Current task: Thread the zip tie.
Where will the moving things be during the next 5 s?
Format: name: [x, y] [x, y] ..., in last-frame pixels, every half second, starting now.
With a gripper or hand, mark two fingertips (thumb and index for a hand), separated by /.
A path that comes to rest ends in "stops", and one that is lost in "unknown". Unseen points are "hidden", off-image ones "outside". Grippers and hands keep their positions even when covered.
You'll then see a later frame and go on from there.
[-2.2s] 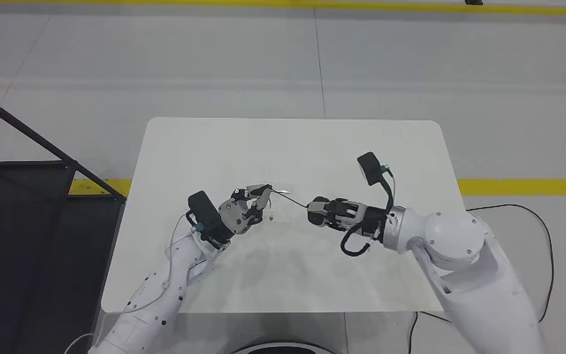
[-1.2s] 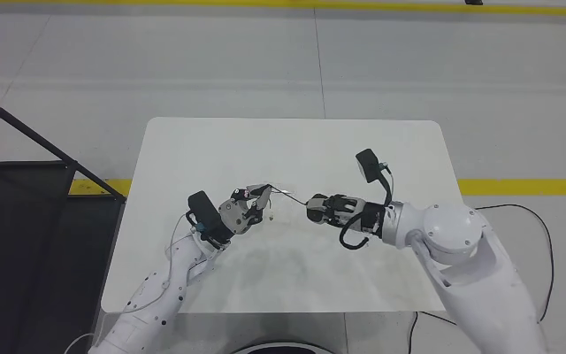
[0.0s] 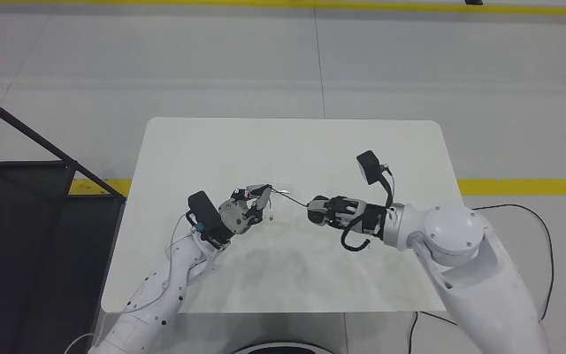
black zip tie: [293, 199] [292, 199] [292, 199] [291, 199] [290, 198] [291, 193] [290, 189] [286, 194] [282, 198] [280, 197] [285, 186]
hand on the right: [308, 205]/[310, 211] [307, 205]/[309, 211] [306, 205]/[309, 211] [304, 204]/[307, 210] [303, 201]/[306, 207] [303, 196]/[306, 201] [303, 195]/[305, 200] [299, 200]/[301, 205] [294, 205]/[297, 211] [293, 204]/[294, 210] [294, 190]/[296, 196]
robot's right gripper: [307, 205]/[308, 205] [307, 205]/[307, 205] [307, 205]/[307, 206] [305, 205]/[305, 205] [303, 201]/[303, 202] [304, 195]/[304, 196] [301, 194]/[301, 194] [296, 199]/[296, 199] [295, 205]/[295, 205] [293, 204]/[293, 204] [294, 190]/[294, 190]

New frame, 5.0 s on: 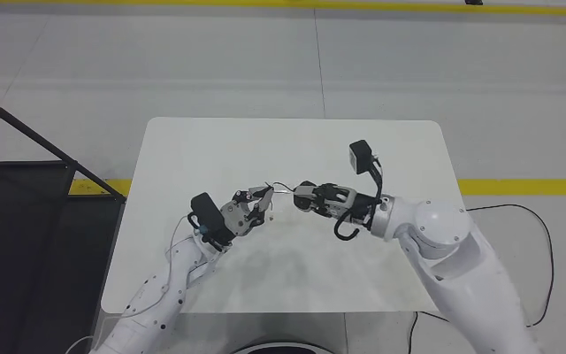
black zip tie: [285, 186] [286, 186] [287, 187] [286, 191] [283, 198] [282, 200] [276, 198] [268, 195] [259, 191] [261, 192] [261, 187]
black zip tie: [272, 199] [272, 200] [272, 200] [268, 200] hidden hidden hidden hidden [246, 184] [246, 183] [249, 180]
hand on the left: [272, 190]/[272, 187] [273, 191]/[273, 188] [275, 192]/[274, 189] [273, 194]/[272, 190] [273, 195]/[272, 191] [273, 195]/[272, 191] [269, 192]/[268, 189] [262, 188]/[263, 185] [256, 184]/[257, 181] [256, 182]/[258, 181] [257, 177]/[261, 178]
hand on the right: [294, 190]/[296, 196] [296, 190]/[298, 196] [299, 191]/[301, 196] [300, 196]/[302, 202] [299, 204]/[302, 208] [298, 204]/[301, 208] [300, 198]/[304, 207] [303, 189]/[309, 206] [306, 180]/[314, 204] [305, 185]/[315, 204] [297, 210]/[310, 202]
robot's left gripper: [273, 186]/[273, 187] [275, 189]/[276, 189] [276, 188]/[276, 189] [275, 190]/[275, 190] [275, 191]/[275, 192] [273, 192]/[274, 192] [276, 193]/[276, 194] [274, 192]/[274, 192] [255, 179]/[256, 179] [256, 178]/[257, 178] [257, 172]/[257, 173]
robot's right gripper: [294, 190]/[294, 190] [296, 189]/[296, 189] [299, 190]/[299, 190] [300, 196]/[300, 196] [300, 202]/[300, 202] [300, 203]/[300, 203] [298, 198]/[298, 198] [298, 199]/[298, 199] [308, 179]/[316, 202] [304, 185]/[314, 202] [301, 206]/[311, 204]

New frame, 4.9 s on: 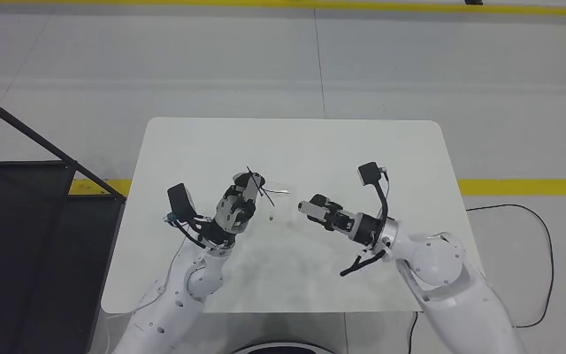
black zip tie: [260, 187] [264, 190] [263, 190] [262, 189] [262, 189] [262, 189] [263, 189] [274, 183] [282, 214] [286, 221] [283, 215]
black zip tie: [249, 180] [253, 182] [252, 182] [252, 182] [252, 182] [252, 182] [252, 182] [251, 157] [262, 196] [266, 203] [263, 193]
hand on the left: [256, 176]/[260, 177] [261, 179]/[264, 181] [260, 179]/[264, 181] [259, 180]/[264, 181] [260, 180]/[264, 181] [260, 180]/[264, 181] [260, 180]/[264, 181] [263, 199]/[250, 175] [239, 188]/[241, 173] [233, 186]/[244, 174] [237, 189]/[249, 180]
hand on the right: [299, 205]/[313, 201] [288, 228]/[297, 207] [275, 211]/[283, 200] [271, 204]/[276, 199] [268, 205]/[273, 201] [267, 205]/[272, 202] [268, 205]/[272, 203] [279, 201]/[283, 199] [294, 228]/[298, 223] [300, 235]/[304, 228] [297, 229]/[301, 222]
robot's left gripper: [257, 172]/[257, 173] [261, 175]/[261, 175] [260, 176]/[260, 176] [260, 176]/[260, 176] [260, 176]/[260, 176] [260, 176]/[260, 177] [260, 176]/[260, 176] [245, 168]/[262, 205] [227, 164]/[221, 190] [238, 167]/[220, 182] [264, 182]/[230, 182]
robot's right gripper: [301, 206]/[311, 204] [291, 229]/[296, 208] [270, 204]/[277, 196] [270, 202]/[273, 198] [267, 205]/[270, 201] [266, 204]/[269, 202] [268, 204]/[268, 204] [279, 200]/[279, 200] [297, 228]/[296, 228] [303, 231]/[303, 231] [299, 233]/[298, 233]

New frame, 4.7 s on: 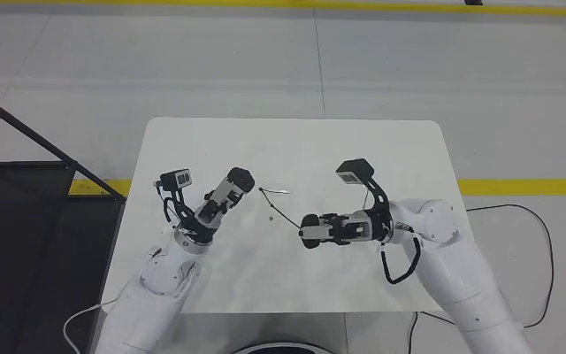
black zip tie: [287, 218] [281, 214] [276, 210] [272, 208] [270, 207] [269, 206] [269, 205] [281, 202] [285, 206] [281, 211] [278, 216]
black zip tie: [266, 197] [261, 191] [255, 184] [251, 180] [249, 180] [255, 181] [267, 184] [278, 196] [287, 204] [277, 208] [268, 211]
hand on the left: [235, 188]/[248, 176] [239, 190]/[251, 183] [242, 193]/[254, 190] [245, 195]/[255, 195] [246, 196]/[253, 195] [247, 197]/[249, 195] [248, 198]/[244, 193] [248, 199]/[243, 194] [246, 207]/[241, 202] [228, 199]/[239, 197] [210, 190]/[237, 193]
hand on the right: [300, 232]/[304, 225] [295, 227]/[299, 220] [290, 223]/[295, 216] [287, 220]/[291, 213] [285, 219]/[288, 213] [285, 218]/[288, 211] [287, 217]/[290, 210] [311, 215]/[315, 208] [324, 212]/[327, 205] [314, 221]/[317, 215] [303, 230]/[308, 224]
robot's left gripper: [247, 172]/[227, 183] [271, 190]/[231, 181] [272, 201]/[236, 190] [264, 199]/[237, 192] [264, 202]/[240, 195] [259, 199]/[245, 195] [249, 196]/[249, 196] [249, 197]/[248, 197] [247, 206]/[247, 205] [246, 212]/[246, 212] [246, 194]/[204, 193]
robot's right gripper: [299, 233]/[299, 232] [296, 226]/[296, 226] [287, 225]/[287, 225] [288, 219]/[288, 219] [285, 219]/[284, 220] [283, 220]/[283, 220] [287, 218]/[287, 218] [311, 216]/[311, 217] [324, 214]/[324, 214] [322, 218]/[322, 218] [303, 231]/[303, 231]

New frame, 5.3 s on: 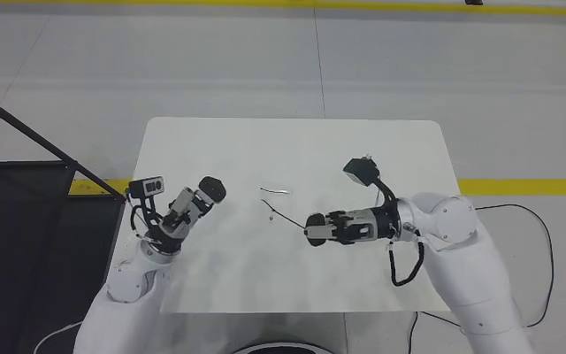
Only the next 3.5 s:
black zip tie: [288, 219] [288, 214] [289, 207] [288, 211] [283, 214] [277, 214] [272, 212] [267, 210]
black zip tie: [267, 204] [267, 197] [286, 189] [285, 194] [281, 200] [278, 202] stops
hand on the left: [188, 189]/[216, 185] [193, 193]/[216, 185] [174, 175]/[196, 173] stops
hand on the right: [305, 231]/[310, 225] [303, 227]/[308, 221] [299, 213]/[299, 219] [296, 217]/[298, 222] [289, 219]/[291, 225] [283, 219]/[289, 226] [278, 217]/[291, 224] [273, 215]/[294, 222]
robot's left gripper: [219, 181]/[186, 193] [218, 181]/[191, 196] [197, 169]/[173, 178] stops
robot's right gripper: [304, 232]/[304, 231] [302, 227]/[302, 227] [297, 218]/[297, 218] [298, 217]/[298, 217] [288, 223]/[288, 223] [281, 223]/[282, 222] [269, 223]/[288, 212] [267, 218]/[308, 193]

